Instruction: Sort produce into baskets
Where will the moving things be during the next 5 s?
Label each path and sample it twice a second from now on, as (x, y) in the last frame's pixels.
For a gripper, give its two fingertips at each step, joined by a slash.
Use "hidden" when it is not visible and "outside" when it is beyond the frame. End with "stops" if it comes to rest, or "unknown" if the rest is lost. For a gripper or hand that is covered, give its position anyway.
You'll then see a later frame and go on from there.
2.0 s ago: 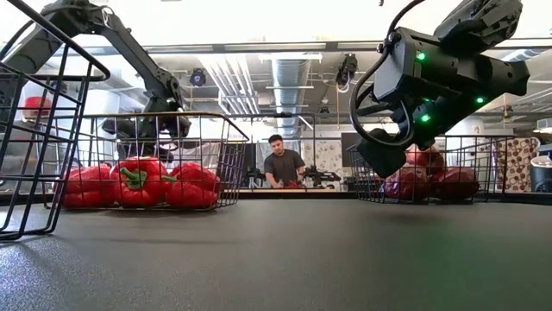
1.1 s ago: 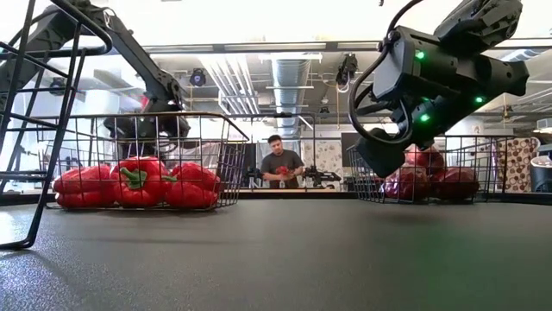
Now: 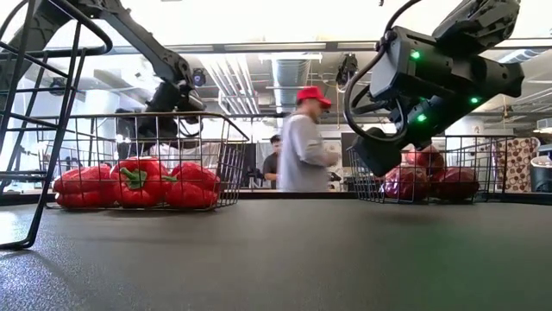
black wire basket: (16, 130) (16, 128) (24, 130) (24, 130) (25, 130) (26, 130) (47, 138) (52, 143) (45, 141) (36, 138) (30, 135)
left gripper: (134, 168)/(155, 170) (136, 171)/(160, 171) (140, 173)/(164, 173) (140, 170)/(164, 170) (138, 170)/(163, 170) (135, 174)/(160, 174) (138, 175)/(163, 175) (143, 176)/(166, 176) (147, 176)/(170, 176) (151, 174)/(174, 174) (151, 173)/(175, 173)

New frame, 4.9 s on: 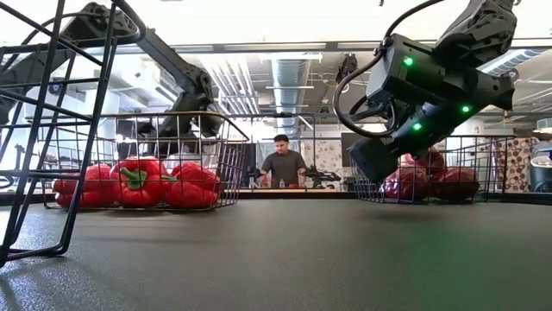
black wire basket: (30, 136) (29, 131) (32, 138) (47, 143) (77, 151) stops
red bell pepper: (140, 181) (140, 181) (140, 181) (141, 181) (141, 182) (141, 183) (141, 183) (141, 183) (145, 182) (157, 182) (166, 182)
red bell pepper: (192, 186) (192, 186) (193, 186) (195, 186) (195, 186) (195, 186) (195, 186) (195, 186) (203, 186) (220, 186) (227, 186)
left gripper: (154, 173)/(177, 173) (142, 175)/(167, 175) (135, 176)/(160, 176) (135, 176)/(160, 176) (138, 172)/(163, 172) (145, 167)/(168, 167) (161, 150)/(182, 152) (139, 144)/(159, 145) (125, 144)/(142, 146) (123, 152)/(139, 154) (122, 156)/(136, 157)
right gripper: (354, 178)/(361, 180) (355, 182)/(361, 184) (354, 182)/(361, 184) (354, 184)/(361, 186) (354, 184)/(361, 186) (354, 185)/(361, 187) (355, 185)/(361, 187) (355, 187)/(361, 188) (356, 191)/(362, 192) (357, 195)/(363, 197) (357, 196)/(363, 197)

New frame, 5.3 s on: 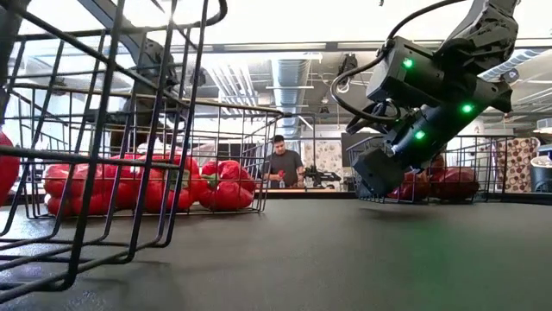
black wire basket: (76, 143) (81, 151) (81, 151) (96, 153) (103, 154) stops
red tomato: (0, 168) (0, 175) (0, 175) (6, 177) (4, 178) stops
left gripper: (119, 157)/(134, 158) (112, 159)/(128, 160) (110, 167)/(127, 167) (126, 154)/(143, 155) (122, 147)/(145, 148) (117, 107)/(157, 105) (110, 99)/(143, 100) (105, 130)/(125, 132) (109, 158)/(128, 159) (126, 169)/(147, 170) (154, 161)/(174, 162)
right gripper: (358, 196)/(364, 198) (358, 197)/(364, 199) (356, 196)/(362, 198) (350, 193)/(356, 195) (348, 191)/(354, 193) (348, 191)/(354, 193) (348, 191)/(354, 193) (349, 194)/(355, 196) stops

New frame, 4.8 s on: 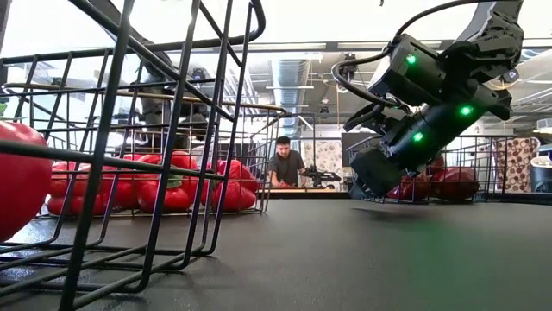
wire basket with brass rim: (150, 155) (157, 158) (159, 159) (159, 159) (145, 159) (123, 159) stops
red bell pepper: (86, 188) (96, 188) (101, 188) (101, 188) (90, 188) (73, 187) stops
red bell pepper: (168, 182) (170, 183) (170, 184) (170, 184) (150, 183) (119, 182) stops
red bell pepper: (229, 185) (233, 186) (233, 186) (233, 186) (213, 186) (184, 187) stops
red tomato: (1, 181) (5, 181) (19, 182) stops
red tomato: hidden hidden (273, 186) (283, 186) (288, 186) stops
left gripper: (147, 166)/(166, 167) (166, 154)/(186, 155) (150, 119)/(205, 126) (117, 111)/(146, 111) (78, 129)/(88, 129) (104, 119)/(115, 117) (200, 103)/(218, 102) (279, 100)/(303, 100) (290, 150)/(315, 156) (286, 164)/(309, 172) (282, 181)/(301, 189)
right gripper: (349, 196)/(355, 198) (349, 196)/(355, 198) (349, 196)/(355, 198) (347, 194)/(353, 195) (347, 194)/(353, 195) (350, 184)/(356, 186) (357, 161)/(363, 164) (364, 143)/(370, 147) (368, 146)/(373, 150) stops

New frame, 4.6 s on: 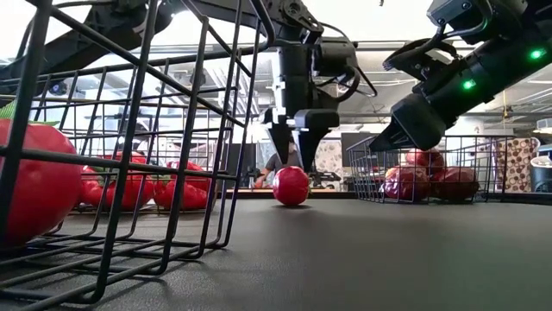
red tomato: (292, 186) (289, 186) (287, 180) (282, 132) (246, 36) hidden (9, 34) (35, 65) (27, 89) (19, 112) (17, 118)
left gripper: (284, 165)/(307, 173) (281, 185)/(299, 193) (280, 196)/(294, 203) (273, 149)/(293, 155) (235, 54)/(263, 60) outside outside (29, 82)/(13, 92) (21, 92)/(7, 100) (12, 103)/(1, 109) outside

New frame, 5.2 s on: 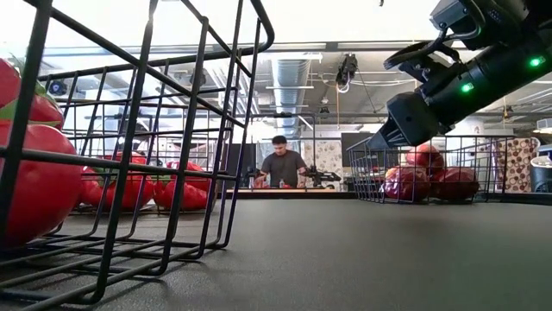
black wire basket: (112, 155) (112, 155) (112, 155) (111, 155) (110, 155) (110, 155) (110, 155) (121, 155) (144, 157) (154, 157) (154, 157)
red tomato: (19, 182) (19, 182) (19, 182) (16, 183) (14, 183) (14, 183) (14, 183) (32, 184) (65, 183) (77, 182) (76, 182)
red tomato: (17, 118) (17, 118) (17, 118) (16, 118) (15, 118) (15, 118) (15, 118) (43, 121) (84, 125) hidden hidden
left gripper: outside outside (193, 100)/(223, 105) (197, 135)/(229, 141) (192, 141)/(218, 146) (187, 137)/(212, 144) (157, 147)/(194, 148) (146, 163)/(180, 162) (147, 174)/(174, 174) (141, 179)/(167, 179) (138, 180)/(164, 180)
right gripper: (367, 145)/(372, 149) (366, 146)/(371, 149) (366, 147)/(371, 151) (371, 154)/(376, 157) (374, 158)/(379, 161) (375, 161)/(381, 164) (376, 162)/(382, 166) (372, 159)/(394, 165) (370, 159)/(401, 168) stops

